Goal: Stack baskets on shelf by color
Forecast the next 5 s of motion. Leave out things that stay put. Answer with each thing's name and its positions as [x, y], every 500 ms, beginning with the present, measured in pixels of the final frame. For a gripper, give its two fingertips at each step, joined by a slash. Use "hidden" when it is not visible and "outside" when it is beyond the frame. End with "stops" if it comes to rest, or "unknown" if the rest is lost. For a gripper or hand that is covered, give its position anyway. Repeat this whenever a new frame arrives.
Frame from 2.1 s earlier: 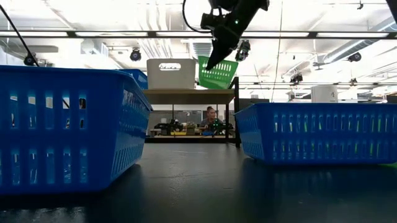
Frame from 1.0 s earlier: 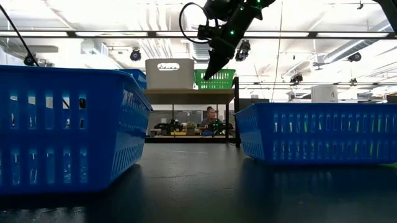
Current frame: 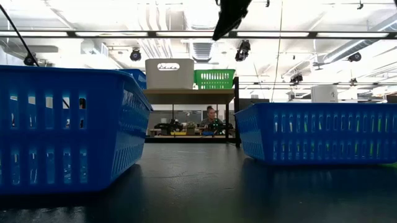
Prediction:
left gripper: outside outside outside [101, 61]/[134, 40] [89, 85]/[123, 60] [86, 69]/[121, 58] [90, 40]/[121, 45] outside outside outside [12, 90]/[99, 79]
right gripper: [213, 40]/[216, 40] [241, 32]/[236, 27] [268, 24]/[255, 15] [284, 20]/[268, 9] [285, 22]/[269, 12] [285, 23]/[269, 13] [286, 23]/[271, 15] [286, 24]/[272, 18] [286, 25]/[273, 20] stops

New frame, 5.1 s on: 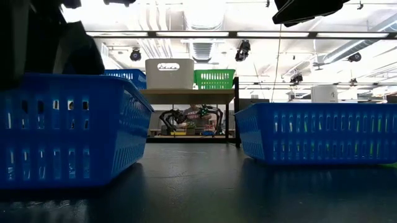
blue slotted basket: [71, 129] [67, 110] [99, 59] [136, 16] [139, 14] [130, 27] [128, 44] [125, 57] [124, 65] [124, 70] [123, 74]
left gripper: [12, 90]/[99, 79] [25, 79]/[95, 69] outside outside outside [119, 16]/[121, 14] [121, 32]/[123, 31] [119, 48]/[122, 47] [120, 57]/[123, 56] [121, 63]/[123, 62] [120, 64]/[123, 63]
right gripper: [287, 27]/[274, 23] [287, 27]/[274, 23] [287, 27]/[274, 23] [287, 27]/[274, 24] [287, 28]/[274, 25] [286, 29]/[275, 26] [279, 32]/[275, 28] stops

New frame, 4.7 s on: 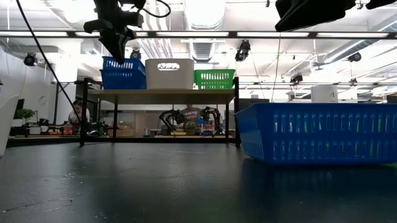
white plastic bin: [5, 123] [5, 123] [5, 123] [5, 123] [5, 123] [5, 123] [5, 123] [5, 123] [5, 123] [5, 120] [7, 105]
left gripper: [120, 64]/[123, 63] [119, 63]/[123, 63] [120, 44]/[123, 43] outside outside outside outside outside outside outside outside
right gripper: [279, 32]/[275, 28] [279, 32]/[275, 28] [279, 32]/[275, 28] [279, 32]/[275, 28] [279, 32]/[275, 28] [280, 32]/[276, 28] [285, 32]/[278, 28] [288, 32]/[280, 28] stops

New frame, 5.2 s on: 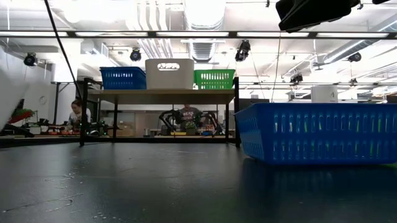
white plastic bin: [7, 99] [30, 55] [113, 19] [173, 11] [176, 21] [168, 39] [169, 43] [169, 44] [166, 54] [165, 58] [166, 61]
left gripper: outside outside outside outside [167, 9]/[170, 8] [165, 30]/[167, 29] [167, 33]/[169, 32] [167, 35]/[170, 34] [166, 42]/[168, 41] [167, 47]/[169, 46] [166, 44]/[170, 43]
right gripper: [288, 32]/[280, 28] [289, 33]/[280, 29] [289, 34]/[280, 29] [289, 34]/[281, 30] [290, 35]/[281, 31] [290, 36]/[282, 33] [286, 36]/[282, 32] [286, 36]/[282, 32] [282, 35]/[279, 32] [257, 32]/[255, 28] [247, 38]/[245, 35]

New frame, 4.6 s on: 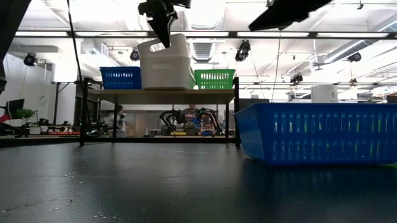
white plastic bin: [165, 59] [166, 62] [168, 65] stops
left gripper: [167, 48]/[169, 47] [166, 43]/[170, 42] [165, 37]/[170, 37] [166, 47]/[170, 47] [167, 69]/[171, 67] [165, 71]/[167, 69] [174, 42]/[177, 40] outside outside outside outside
right gripper: [251, 31]/[249, 27] [246, 40]/[244, 37] [241, 50]/[239, 46] [244, 52]/[242, 49] [251, 50]/[249, 47] [252, 50]/[251, 46] [261, 56]/[258, 53] [310, 63]/[284, 59] [313, 84]/[291, 82] [316, 106]/[299, 105] [315, 128]/[296, 127]

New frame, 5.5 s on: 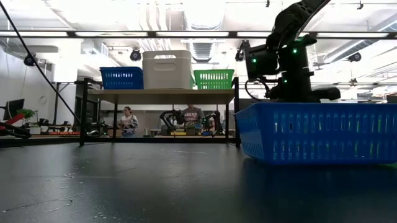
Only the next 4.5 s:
green slotted basket: hidden hidden hidden hidden [272, 47] [242, 51] [222, 55] [217, 62] [215, 68] [215, 75]
right gripper: [307, 141]/[292, 140] [302, 140]/[298, 139] [313, 118]/[309, 118] [298, 66]/[298, 64] [277, 38]/[278, 35] [245, 46]/[247, 44] [223, 54]/[225, 52] [218, 62]/[219, 60] [216, 68]/[218, 66] [215, 66]/[218, 65]

